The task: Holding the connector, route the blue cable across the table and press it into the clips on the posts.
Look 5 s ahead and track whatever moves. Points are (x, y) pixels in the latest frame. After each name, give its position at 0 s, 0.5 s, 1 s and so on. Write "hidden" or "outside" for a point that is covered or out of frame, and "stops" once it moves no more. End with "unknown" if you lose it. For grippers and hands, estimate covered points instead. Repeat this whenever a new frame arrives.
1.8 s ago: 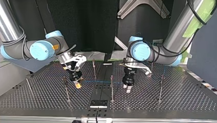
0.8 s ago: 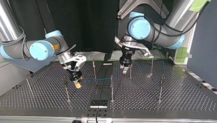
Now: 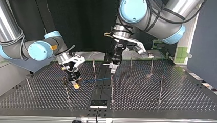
blue cable: (138, 78) (138, 78) (138, 78) (138, 78) (138, 78) (138, 78) (137, 78) (137, 77) (137, 76) (136, 74) (136, 71)
robot's left gripper: (111, 69) (102, 70) (99, 76) (101, 80) (98, 79) (98, 82) (98, 85) (97, 87) (99, 87) (101, 85) (103, 83)

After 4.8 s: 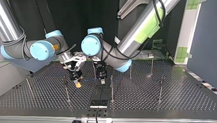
blue cable: (136, 72) (136, 68) (135, 64) (133, 63) (133, 62) (131, 62) stops
robot's left gripper: (103, 83) (103, 81) (102, 75) (104, 70) (104, 59) (106, 50) (100, 52) (98, 57) (99, 59) (99, 62) (100, 67)
robot's right gripper: (81, 82) (83, 78) (85, 72) (83, 66) (83, 61) (81, 58) (80, 59) (80, 59) (80, 60) (80, 62) (80, 63)

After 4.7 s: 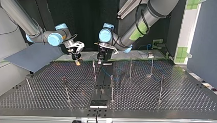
robot's left gripper: (99, 63) (101, 68) (103, 70) (104, 74) (102, 70) (101, 67) (100, 61) (93, 55) (86, 51) (87, 51) (85, 52)
robot's right gripper: (80, 62) (79, 64) (76, 66) (75, 68) (75, 67) (75, 67) (73, 67) (73, 67) (70, 67) stops

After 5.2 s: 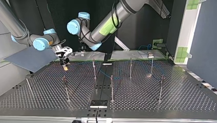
blue cable: (127, 63) (127, 63) (127, 63) (127, 63) (127, 63) (127, 63) (127, 63) (127, 63) (124, 66) (121, 69) (118, 73)
robot's left gripper: (82, 54) (81, 59) (80, 66) (84, 65) (86, 67) (86, 65) (85, 64) (84, 64) (81, 65) (79, 63) (78, 64)
robot's right gripper: (68, 67) (68, 67) (68, 67) (68, 67) (67, 68) (67, 68) (67, 68) (67, 68) (63, 70) (63, 68) (57, 71)

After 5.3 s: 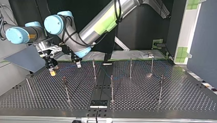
blue cable: (116, 75) (113, 76) (112, 76) (110, 76) stops
robot's left gripper: (78, 66) (75, 69) (68, 73) (77, 81) (79, 87) (79, 89) (78, 89) (78, 83) (79, 78) (73, 72) (68, 54)
robot's right gripper: (56, 72) (53, 74) (50, 76) (46, 79) (42, 80) stops

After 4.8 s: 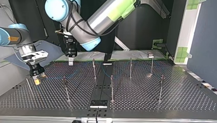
robot's left gripper: (70, 62) (63, 46) (65, 45) (76, 48) (88, 46) (93, 42) (93, 37) (95, 33) (96, 28) (97, 22) (107, 18)

